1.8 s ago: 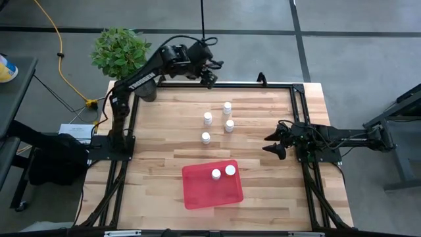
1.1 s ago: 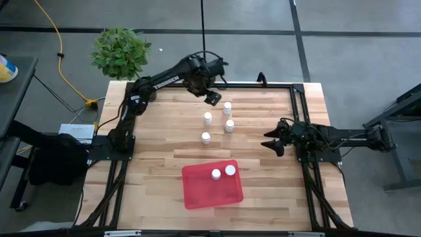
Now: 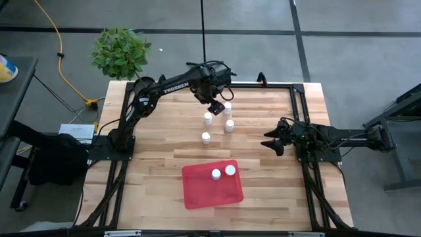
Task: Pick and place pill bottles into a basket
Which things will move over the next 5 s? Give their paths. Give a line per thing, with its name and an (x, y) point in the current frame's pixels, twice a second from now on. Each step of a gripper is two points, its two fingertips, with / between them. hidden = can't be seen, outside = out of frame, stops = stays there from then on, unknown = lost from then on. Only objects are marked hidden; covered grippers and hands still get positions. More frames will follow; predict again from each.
white pill bottle: (208, 118) (208, 118) (208, 118) (208, 118) (208, 118) (208, 118) (208, 119) (212, 116) (214, 110) (212, 109) (209, 107)
robot's left gripper: (204, 103)/(212, 112) (205, 105)/(213, 113) (204, 108)/(212, 116) (205, 108)/(214, 116) (204, 114)/(211, 122) (205, 115)/(212, 123) (205, 116)/(212, 122) (207, 115)/(212, 120) (213, 103)/(218, 109) (205, 96)/(210, 102) (203, 104)/(207, 110)

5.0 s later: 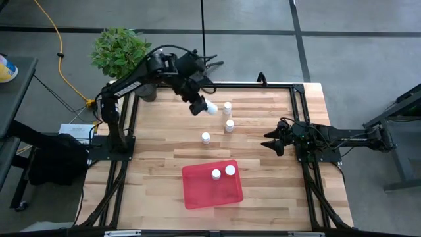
white pill bottle: (209, 107) (213, 138) (219, 167) (223, 182) hidden hidden hidden hidden hidden hidden hidden
robot's left gripper: (203, 104)/(207, 110) (208, 135)/(209, 143) (214, 160)/(214, 170) (220, 181)/(222, 190) (222, 179)/(225, 187) (225, 175)/(229, 183) (222, 178)/(226, 187) (217, 180)/(220, 189) (216, 184)/(217, 193) (212, 186)/(213, 196) (212, 188)/(213, 199)

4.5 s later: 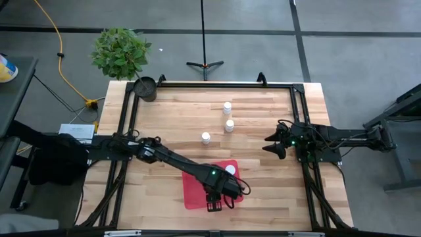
robot's left gripper: (212, 186)/(213, 196) (212, 188)/(213, 199) (216, 183)/(218, 194) (227, 169)/(230, 180) (214, 136)/(217, 146) (208, 118)/(212, 128) (220, 107)/(224, 116) (219, 97)/(222, 106) (228, 96)/(232, 104) (221, 101)/(224, 109) (227, 100)/(231, 109)

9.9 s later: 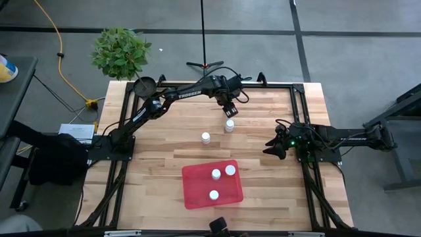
white pill bottle: (227, 108) (228, 106) (226, 98) (221, 91) (212, 81) (208, 94) (208, 123) (208, 153) hidden hidden hidden
robot's left gripper: (226, 102)/(230, 108) (227, 100)/(230, 106) (224, 91)/(228, 97) (218, 84)/(222, 90) (207, 74)/(212, 81) (205, 82)/(209, 87) (213, 112)/(214, 118) (209, 143)/(209, 153) (202, 164)/(201, 175) (207, 171)/(208, 181) (210, 171)/(211, 181)

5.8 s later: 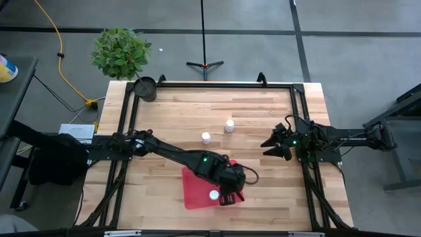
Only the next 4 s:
robot's left gripper: (231, 178)/(233, 188) (230, 182)/(231, 191) (230, 182)/(230, 191) (230, 181)/(231, 190) (230, 179)/(232, 191) (231, 178)/(232, 190) (244, 160)/(246, 173) (241, 128)/(245, 142) (221, 105)/(228, 120)

